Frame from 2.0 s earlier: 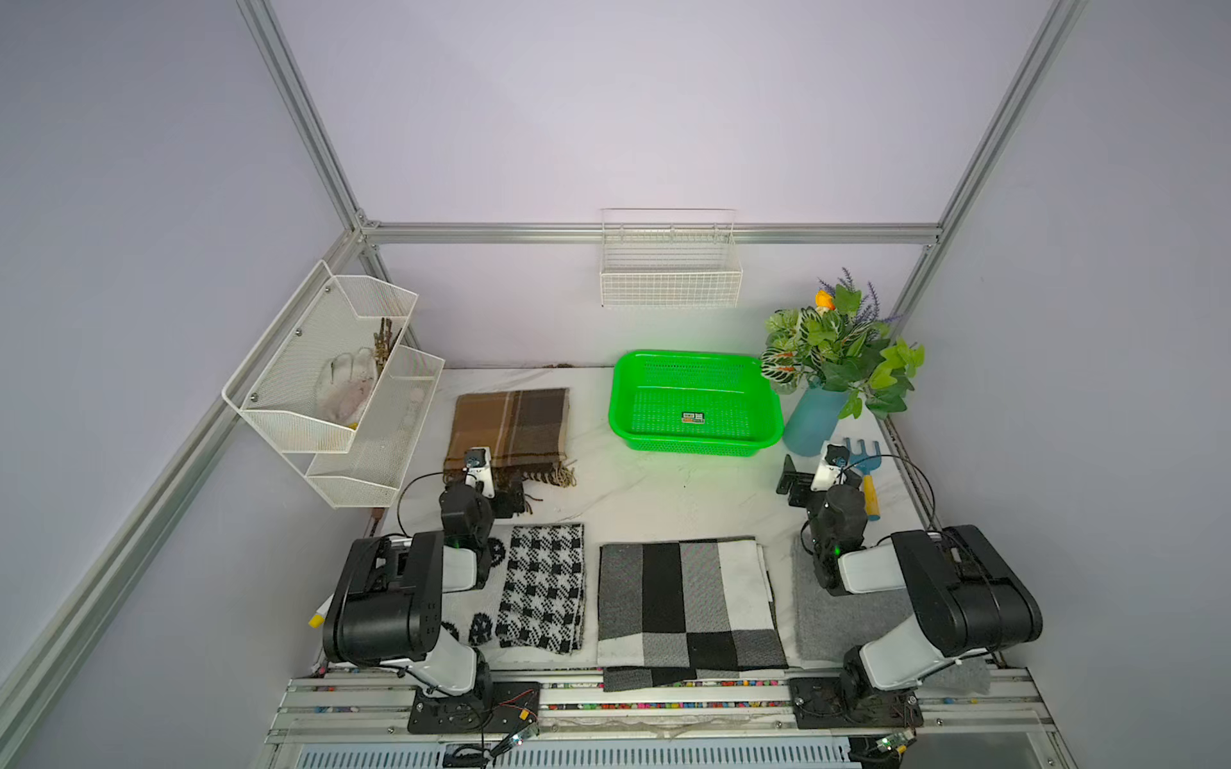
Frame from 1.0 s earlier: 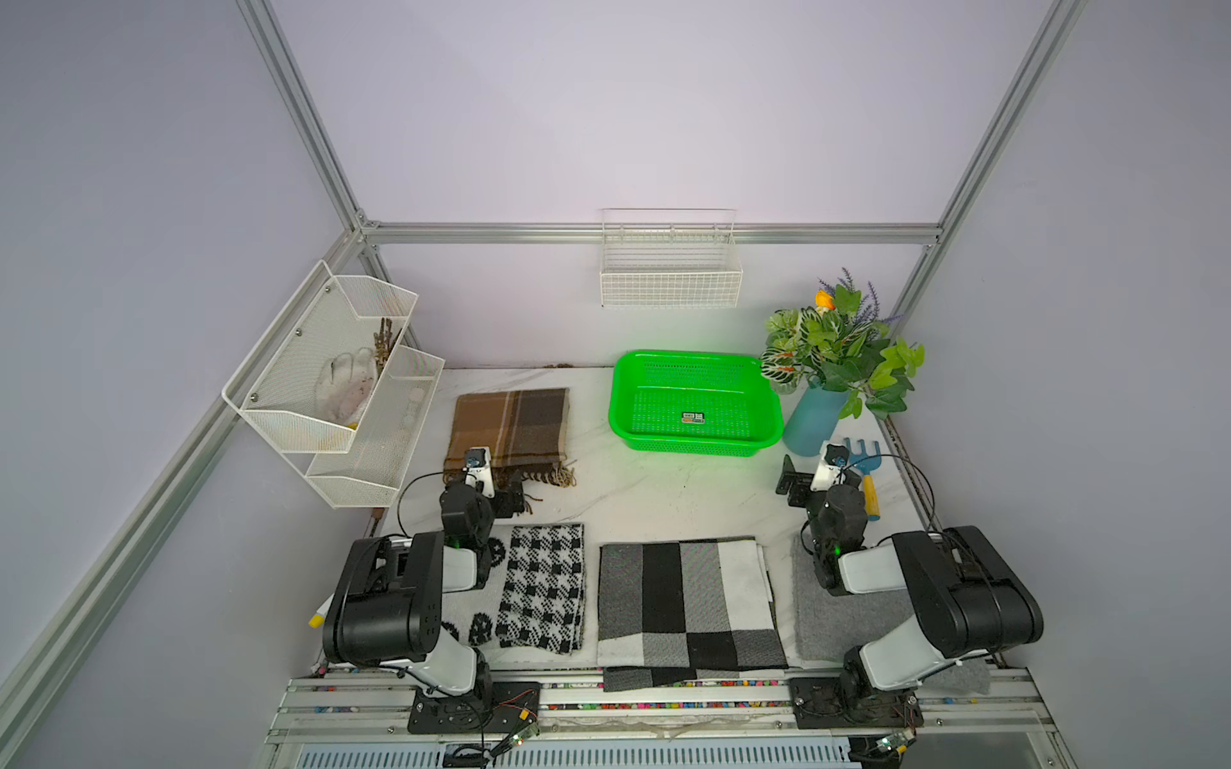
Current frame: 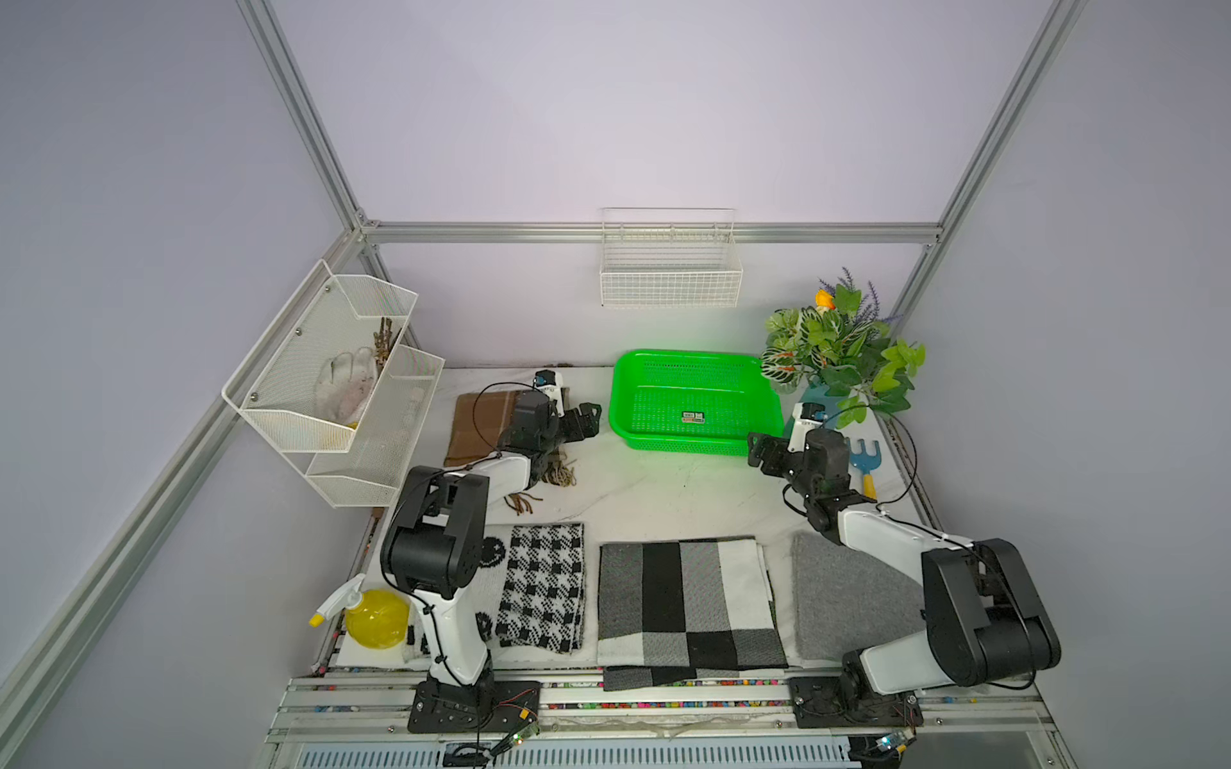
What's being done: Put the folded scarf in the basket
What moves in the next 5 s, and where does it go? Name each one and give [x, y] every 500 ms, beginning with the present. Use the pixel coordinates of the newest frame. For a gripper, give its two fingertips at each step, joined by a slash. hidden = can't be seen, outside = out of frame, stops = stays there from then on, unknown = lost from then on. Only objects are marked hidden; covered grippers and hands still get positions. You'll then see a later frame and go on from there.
green plastic basket: [694, 402] [696, 402] [701, 412] [686, 425] [672, 435] stops
robot's left gripper: [569, 413]/[601, 408] [603, 405]/[621, 402] [613, 410]/[618, 410] [601, 428]/[605, 428] [581, 448]/[585, 447] [565, 446]/[585, 444] [563, 498]/[586, 499] [574, 559]/[599, 562] [589, 580]/[617, 583] [602, 581]/[631, 586] [613, 581]/[633, 584]
robot's right gripper: [749, 435]/[784, 442] [744, 437]/[779, 443] [746, 443]/[781, 448] [744, 448]/[779, 453] [737, 448]/[773, 452] [740, 447]/[777, 451] [748, 484]/[785, 487] [745, 523]/[779, 528] [736, 555]/[773, 560] [731, 570]/[769, 573] [724, 576]/[751, 578]

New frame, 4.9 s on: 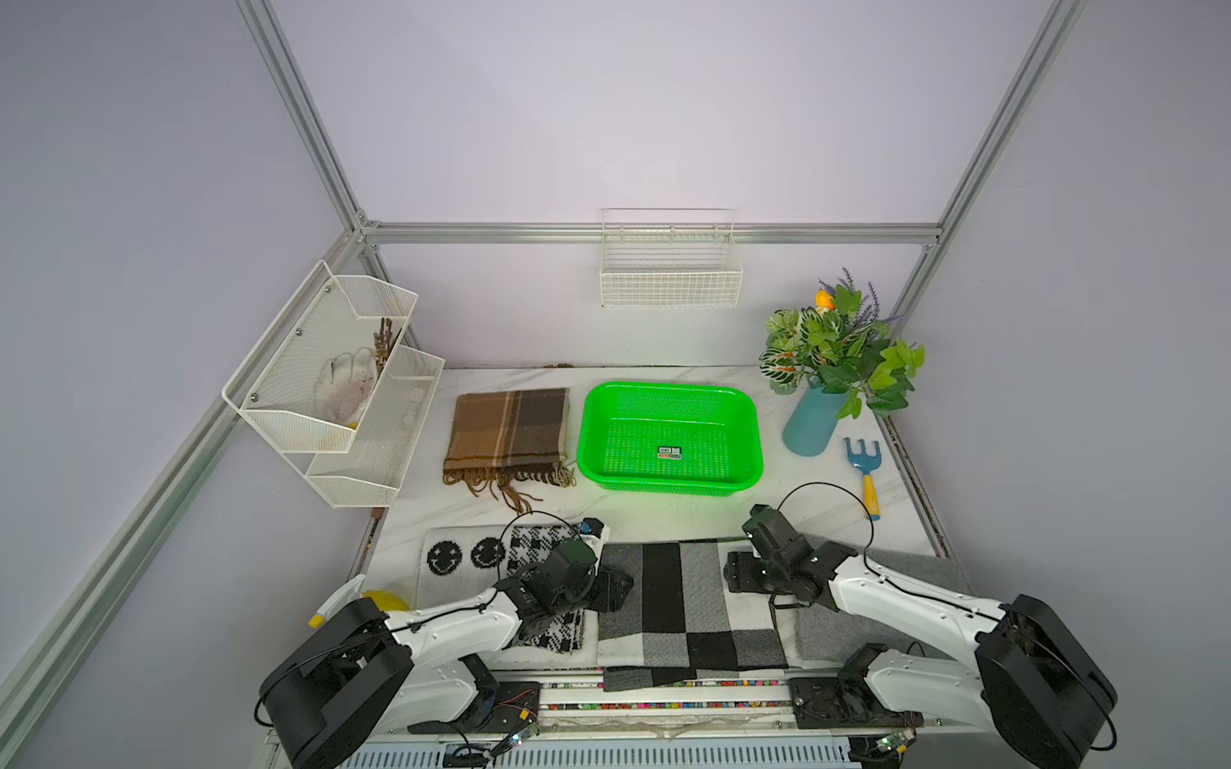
black, gray and white checked scarf: [687, 609] [685, 609] [686, 604] [685, 568] [682, 513] [661, 448] [660, 433] [667, 438] stops
robot's left gripper: [608, 581]/[632, 585] [623, 584]/[635, 586] [633, 585]/[636, 586] [649, 540]/[652, 540] [647, 491]/[650, 492] [627, 408]/[629, 407] [629, 394]/[631, 392] [630, 413]/[632, 412] [632, 421]/[634, 420] [620, 428]/[636, 425] [609, 411]/[636, 410]
robot's right gripper: [725, 573]/[758, 575] [717, 577]/[733, 578] [716, 575]/[722, 575] [708, 532]/[714, 531] [710, 489]/[716, 488] [695, 428]/[702, 428] [690, 409]/[697, 409] [701, 427]/[707, 427] [706, 437]/[713, 436] [708, 439]/[728, 436] [703, 441]/[726, 436]

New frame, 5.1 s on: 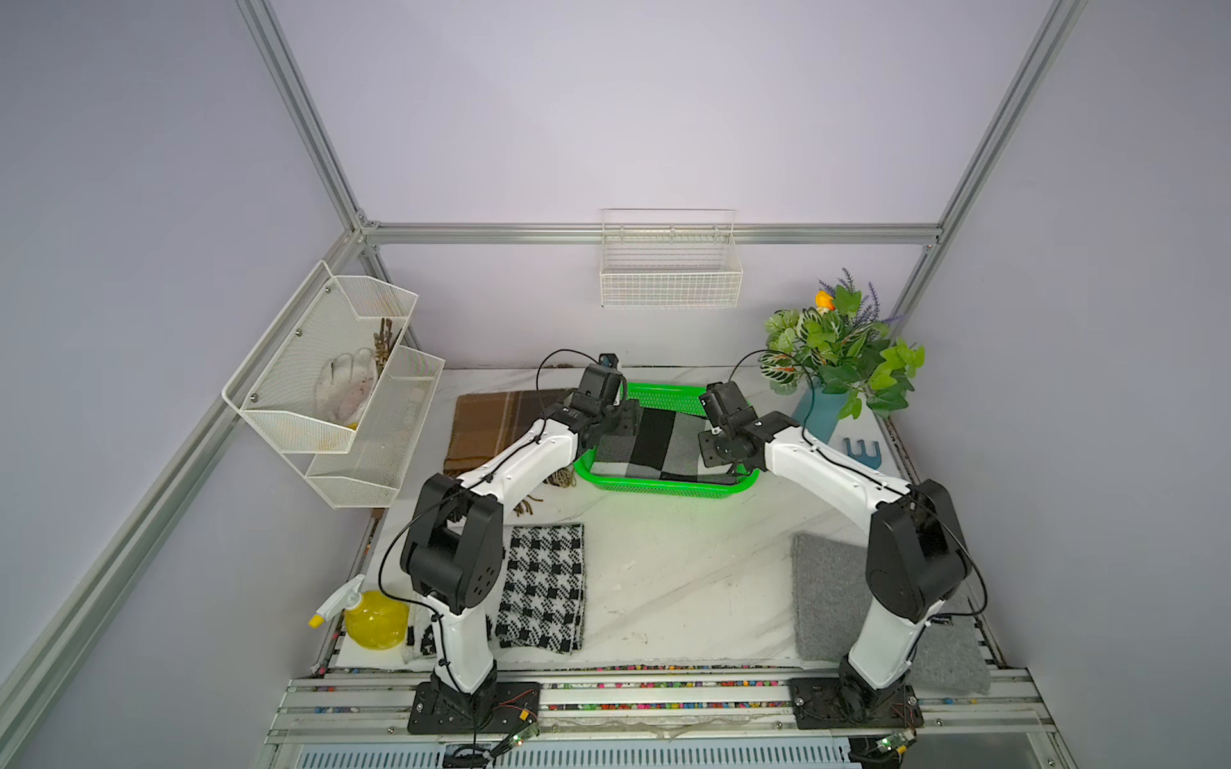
plain gray scarf: [885, 611] [885, 611] [885, 611] [884, 612] [882, 614] [818, 603] [704, 573] [679, 565] stops
robot's left gripper: [609, 411]/[638, 412] [672, 481]/[702, 491] [754, 582]/[792, 603] [786, 579]/[826, 596] [814, 597]/[828, 602] [749, 593]/[750, 593] [632, 571]/[633, 571] [612, 570]/[618, 570] [607, 568]/[630, 568] [621, 563]/[638, 563] [628, 564]/[632, 564]
robot's right gripper: [707, 447]/[730, 442] [740, 455]/[766, 453] [765, 455]/[794, 456] [773, 457]/[802, 458] [775, 452]/[803, 452] [768, 460]/[794, 460] [736, 503]/[760, 501] [724, 530]/[750, 529] [717, 546]/[746, 546] [700, 543]/[726, 543] [711, 552]/[713, 552]

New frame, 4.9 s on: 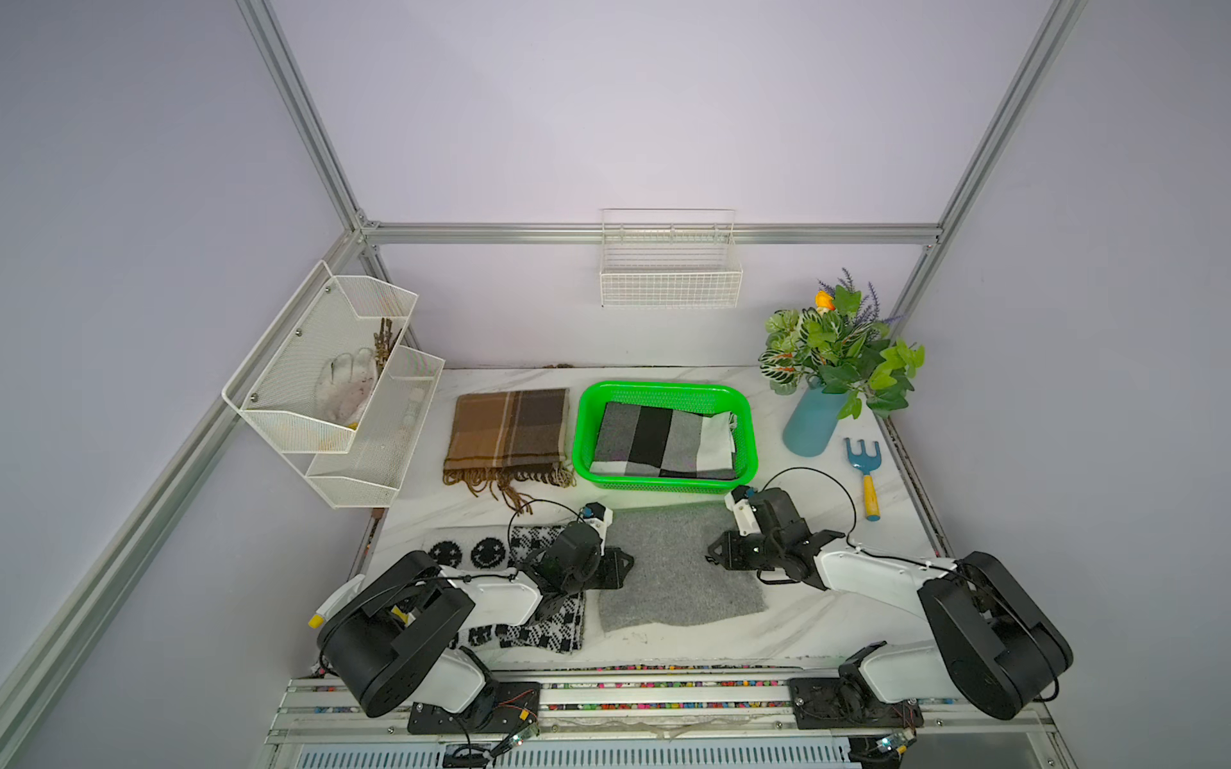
plain gray scarf: [679, 567] [675, 567] [672, 498] [669, 437] [668, 430] stops
robot's left gripper: [628, 564]/[632, 563] [628, 556]/[631, 556] [638, 497]/[642, 497] [632, 410]/[636, 409] [635, 406]/[639, 405] [628, 424]/[631, 423] [628, 430]/[632, 429] [613, 437]/[634, 433] [604, 433]/[633, 428] [586, 418]/[619, 415] [555, 425]/[591, 420]
robot's right gripper: [710, 552]/[716, 552] [712, 553]/[715, 552] [714, 500]/[717, 499] [698, 424]/[702, 424] [691, 413]/[695, 413] [699, 428]/[703, 429] [705, 430]/[709, 430] [700, 432]/[716, 431] [712, 426]/[731, 425] [702, 424]/[723, 421] [632, 527]/[651, 517]

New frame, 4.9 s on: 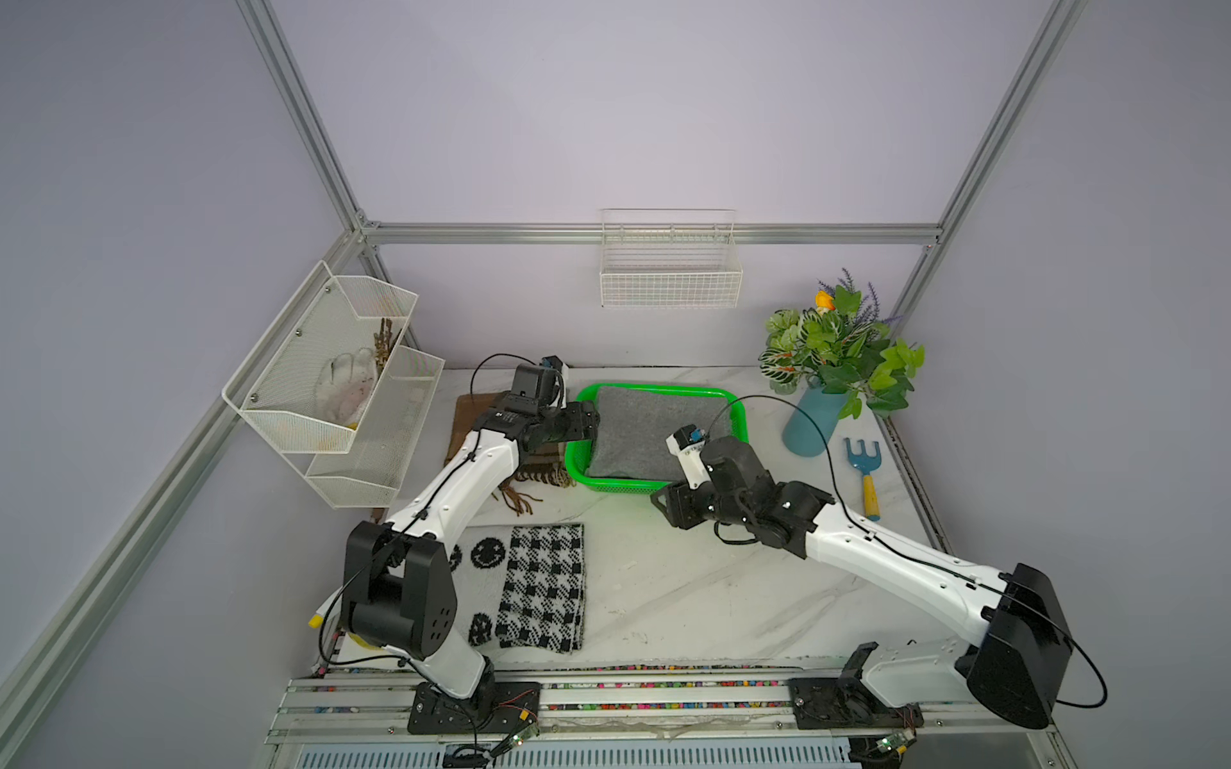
houndstooth and smiley-face scarf: [500, 590] [500, 590] [500, 590] [500, 591] [554, 576] [609, 566] [637, 564] stops
robot's left gripper: [563, 422]/[599, 417] [537, 455]/[574, 449] [539, 453]/[575, 446] [541, 452]/[577, 445] [551, 456]/[583, 448] [565, 502]/[597, 496] [544, 526]/[581, 522] [561, 533]/[595, 529] [571, 533]/[602, 530] [578, 532]/[611, 530] [588, 537]/[617, 535]
robot's right gripper: [651, 498]/[671, 490] [586, 584]/[606, 573] [563, 580]/[584, 572] [559, 587]/[563, 586] [605, 564]/[607, 564] [675, 564]/[677, 563] [710, 565]/[712, 565] [705, 572]/[722, 571] [699, 580]/[717, 581] [695, 579]/[697, 579] [698, 577]/[713, 577]

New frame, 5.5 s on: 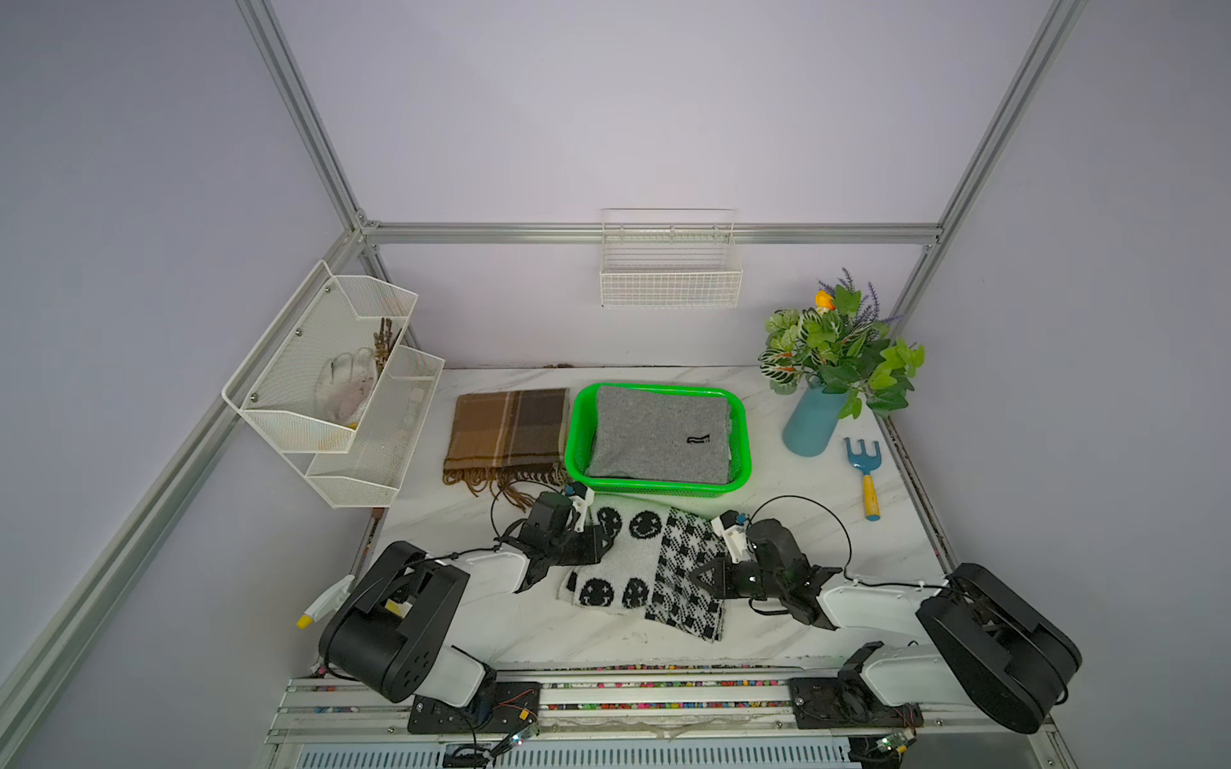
houndstooth and smiley-face scarf: [646, 565] [659, 556] [654, 461] [659, 436] stops
robot's left gripper: [610, 546]/[612, 546] [613, 543]/[615, 542] [625, 440]/[627, 440] [624, 411]/[626, 410] [619, 419]/[621, 419] [606, 417]/[621, 414] [590, 410]/[610, 408] [594, 409]/[614, 407] [553, 428]/[576, 422] [524, 433]/[554, 425] [516, 427]/[528, 423]
robot's right gripper: [692, 578]/[694, 578] [703, 550]/[706, 549] [695, 463]/[698, 463] [704, 426]/[707, 427] [705, 429]/[720, 430] [718, 427]/[741, 427] [704, 430]/[731, 426] [661, 440]/[671, 439] [664, 452]/[674, 450] [662, 447]/[675, 444] [664, 458]/[676, 455]

